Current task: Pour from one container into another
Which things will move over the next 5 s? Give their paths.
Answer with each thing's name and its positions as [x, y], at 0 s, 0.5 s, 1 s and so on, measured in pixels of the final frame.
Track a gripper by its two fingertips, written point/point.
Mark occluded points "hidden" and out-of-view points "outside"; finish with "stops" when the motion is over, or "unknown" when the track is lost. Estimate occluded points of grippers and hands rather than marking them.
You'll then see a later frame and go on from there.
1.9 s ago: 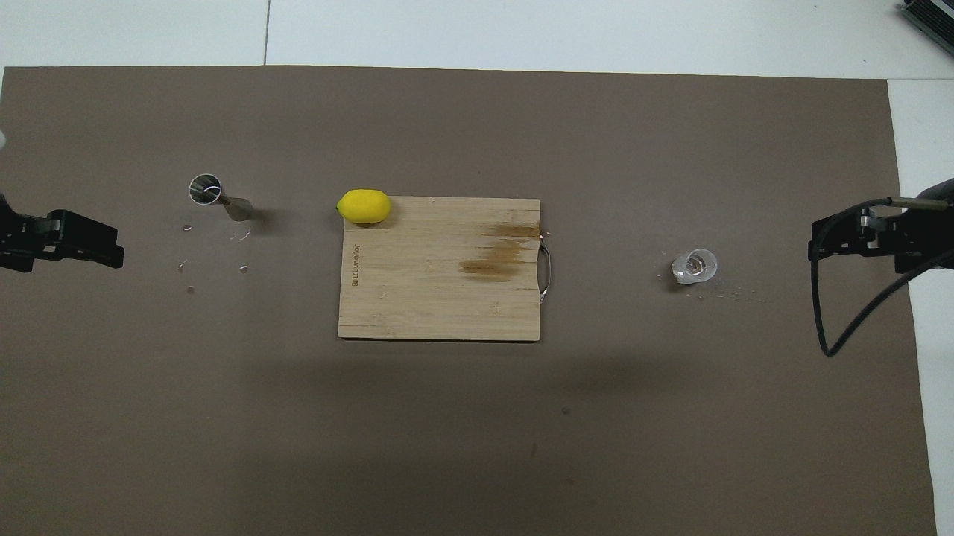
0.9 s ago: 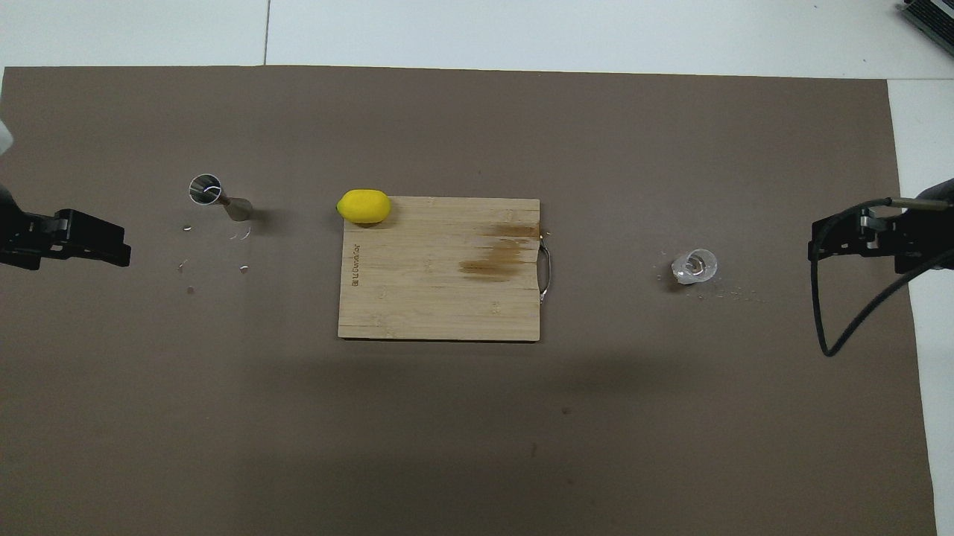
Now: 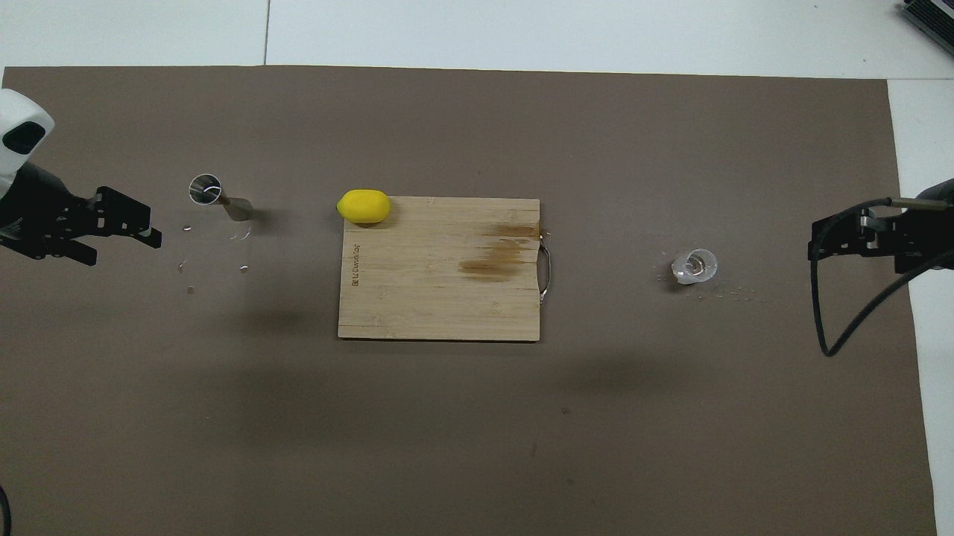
robot's left gripper: [156, 240]/[94, 257] [143, 232]/[103, 271] [150, 215]/[142, 272] [158, 206]/[169, 262] [169, 200]/[186, 253] [178, 195]/[197, 246] [194, 184]/[215, 233] [194, 181]/[216, 229] [185, 170]/[212, 216] [193, 166]/[220, 211] [195, 167]/[219, 208]

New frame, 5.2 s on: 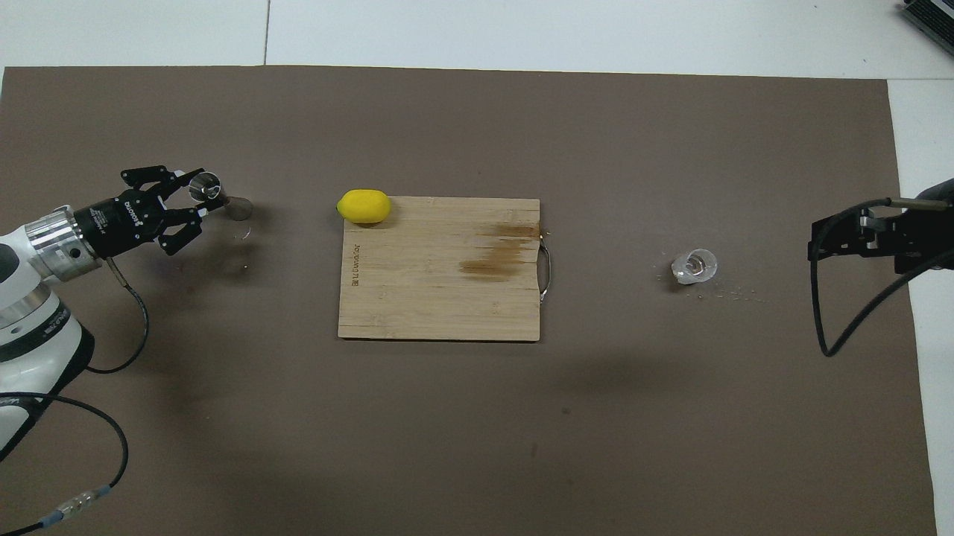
steel jigger: [221, 197] [223, 195] [267, 166] [378, 176] [461, 204] [498, 220] [501, 225] [502, 226] [502, 230] stops
robot's left gripper: [203, 172]/[219, 199] [204, 172]/[218, 196] [249, 140]/[261, 168] [373, 149]/[383, 182] [467, 176]/[479, 207] [499, 203]/[514, 231] [498, 205]/[512, 234] [499, 205]/[512, 233] [500, 210]/[514, 237] [489, 199]/[514, 251] [494, 181]/[520, 238]
robot's right gripper: [896, 264]/[814, 252] [896, 264]/[814, 252] [896, 264]/[814, 252] [895, 264]/[813, 252] [895, 264]/[813, 252] [893, 263]/[811, 253] [892, 264]/[810, 253] [888, 259]/[807, 248] [888, 256]/[807, 245] [887, 262]/[807, 240] [854, 273]/[790, 227]

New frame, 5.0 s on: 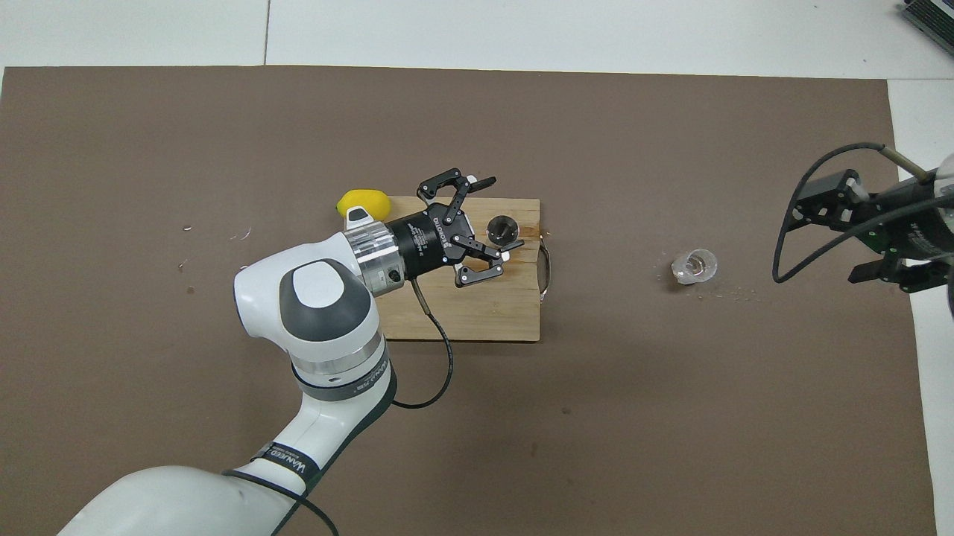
robot's left gripper: [494, 180]/[520, 238] [440, 166]/[454, 230] [356, 147]/[353, 213] [251, 110]/[233, 174] [206, 124]/[162, 176] [182, 183]/[116, 205] [130, 239]/[50, 247] [147, 250]/[67, 253] [122, 249]/[38, 254] stops
robot's right gripper: [852, 273]/[789, 226] [818, 265]/[778, 208] [779, 261]/[755, 208] [760, 266]/[747, 214] [734, 287]/[724, 237] [715, 290]/[708, 240] [702, 293]/[696, 243] [699, 296]/[693, 246] [699, 294]/[693, 246] [691, 293]/[685, 248] [689, 281]/[685, 255]

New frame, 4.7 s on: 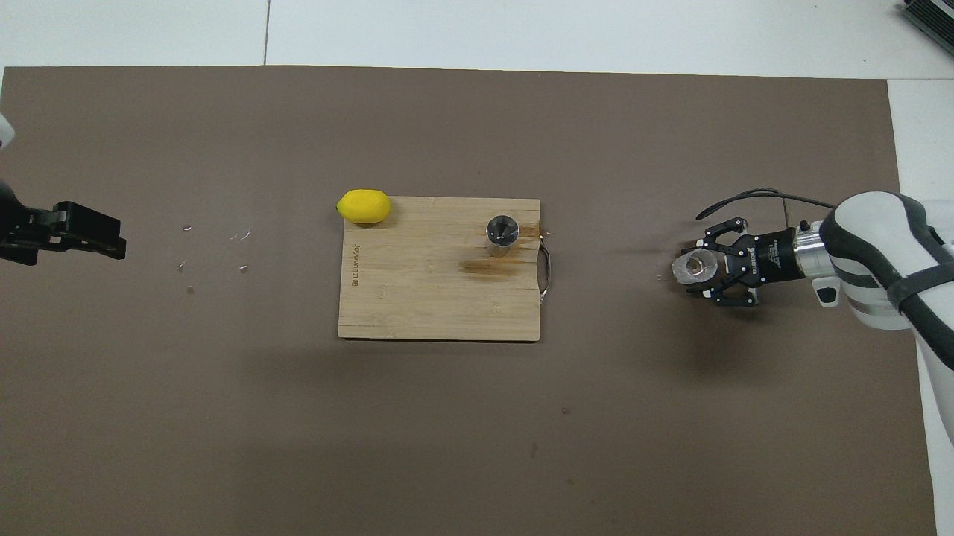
small clear glass: [695, 266] [696, 251] [683, 229] [630, 202] [580, 193] [550, 192] [537, 201] [530, 215] [525, 225] stops
robot's right gripper: [688, 288]/[683, 253] [693, 276]/[690, 249] [672, 245]/[671, 216] [625, 219]/[627, 188] [577, 214]/[578, 183] [551, 211]/[551, 179] [539, 219]/[536, 188] [544, 230]/[538, 200] stops

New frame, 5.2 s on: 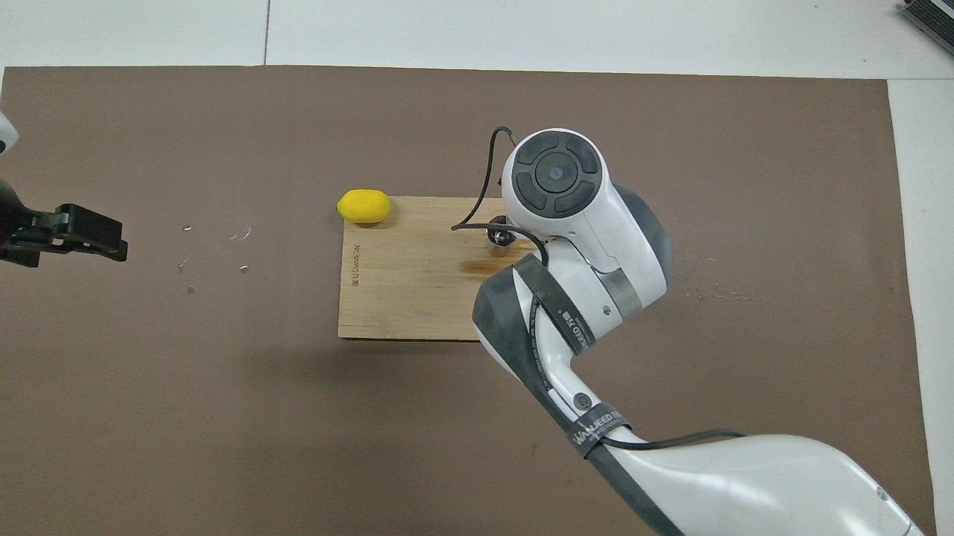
small clear glass: hidden hidden hidden hidden [522, 219] [542, 205] [579, 197] [643, 208] [699, 238] [703, 259] [699, 272]
robot's right gripper: [544, 229]/[532, 200] [544, 229]/[532, 200] [543, 229]/[532, 199] [543, 229]/[532, 199] [538, 227]/[529, 196] [554, 218]/[549, 187] [585, 216]/[581, 186] [641, 228]/[638, 198] [691, 254]/[687, 225] [700, 274]/[695, 247] [692, 293]/[686, 262]

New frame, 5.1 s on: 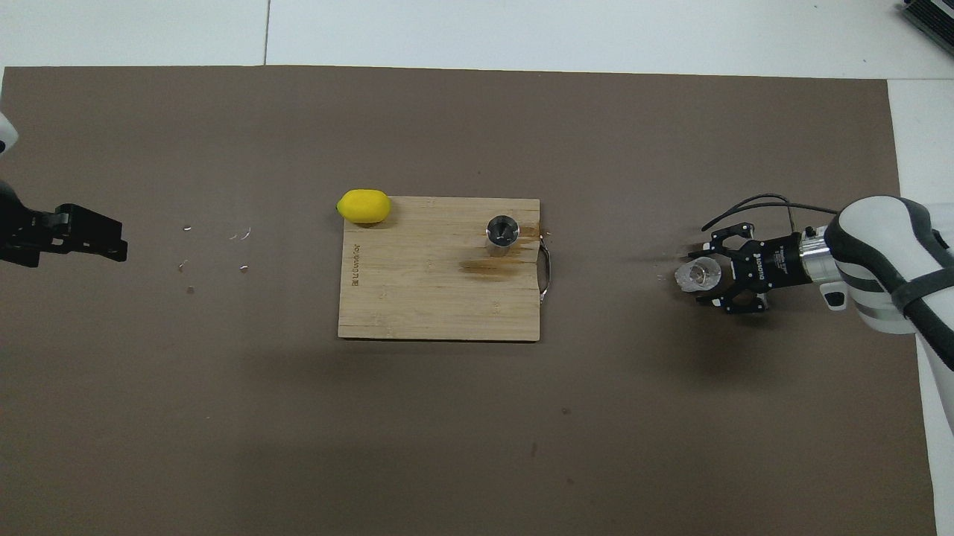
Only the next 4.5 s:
robot's right gripper: [696, 296]/[690, 258] [733, 296]/[724, 244] [751, 311]/[719, 266] [719, 303]/[670, 276] [780, 266]/[719, 245] [891, 226]/[817, 197] [891, 246]/[811, 225] [861, 249]/[782, 237] stops

